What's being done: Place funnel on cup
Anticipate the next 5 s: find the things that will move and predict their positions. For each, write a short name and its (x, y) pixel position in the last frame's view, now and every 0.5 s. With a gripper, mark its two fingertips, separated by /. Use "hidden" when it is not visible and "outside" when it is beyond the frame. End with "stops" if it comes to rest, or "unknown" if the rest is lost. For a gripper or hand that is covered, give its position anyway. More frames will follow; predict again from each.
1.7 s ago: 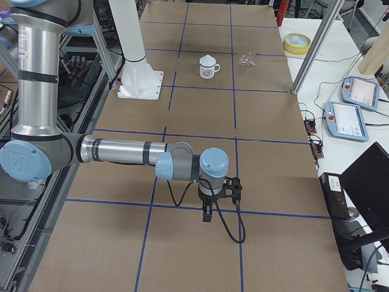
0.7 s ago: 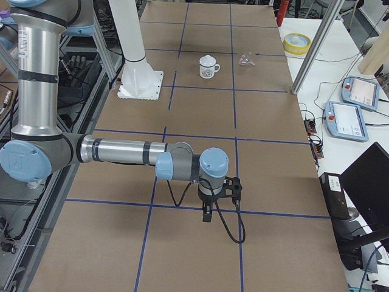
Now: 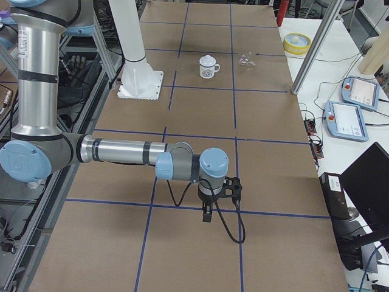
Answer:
white cup lid with knob: (207, 60) (207, 60) (207, 60) (207, 60) (207, 60) (207, 60) (207, 60) (207, 59) (206, 58) (209, 49) (212, 50)
robot's left gripper: outside outside outside/(226, 4) (216, 24)/(216, 29) (212, 40)/(212, 46) (206, 51)/(208, 58) (206, 55)/(207, 62) (206, 58)/(207, 63) (206, 57)/(206, 60) (208, 46)/(209, 49) (211, 40)/(211, 42)

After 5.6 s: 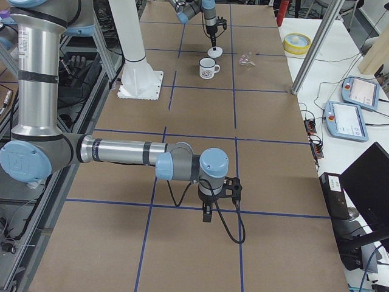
clear funnel: (246, 60) (246, 60) (246, 60) (246, 60) (246, 60) (247, 58) (248, 55) (239, 49) (226, 43) (215, 40) (209, 48)
robot's left gripper: (213, 51)/(214, 53) (214, 51)/(214, 55) (224, 41)/(227, 47) (236, 45)/(244, 48) (244, 53)/(253, 53) (245, 59)/(253, 59) (248, 59)/(250, 59) (247, 42)/(248, 41) (233, 29)/(234, 29) (215, 42)/(216, 43) (211, 54)/(211, 55)

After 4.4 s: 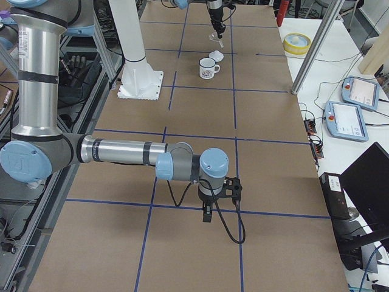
clear funnel: (216, 38) (210, 47) (206, 53) (206, 57) stops
robot's left gripper: (218, 40)/(219, 41) (211, 52)/(211, 54) (209, 57)/(209, 59) (205, 60)/(205, 61) (205, 58)/(205, 63) (205, 51)/(205, 62) (211, 37)/(212, 47) (225, 27)/(224, 35) (235, 18)/(234, 27) (237, 13)/(234, 20) (231, 3)/(229, 9)

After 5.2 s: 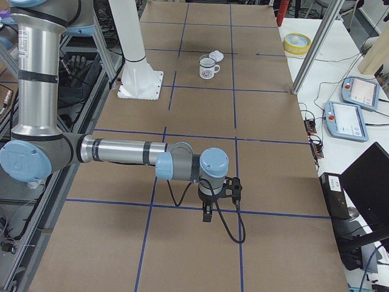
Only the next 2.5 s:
robot's left gripper: outside/(225, 3) outside outside stops

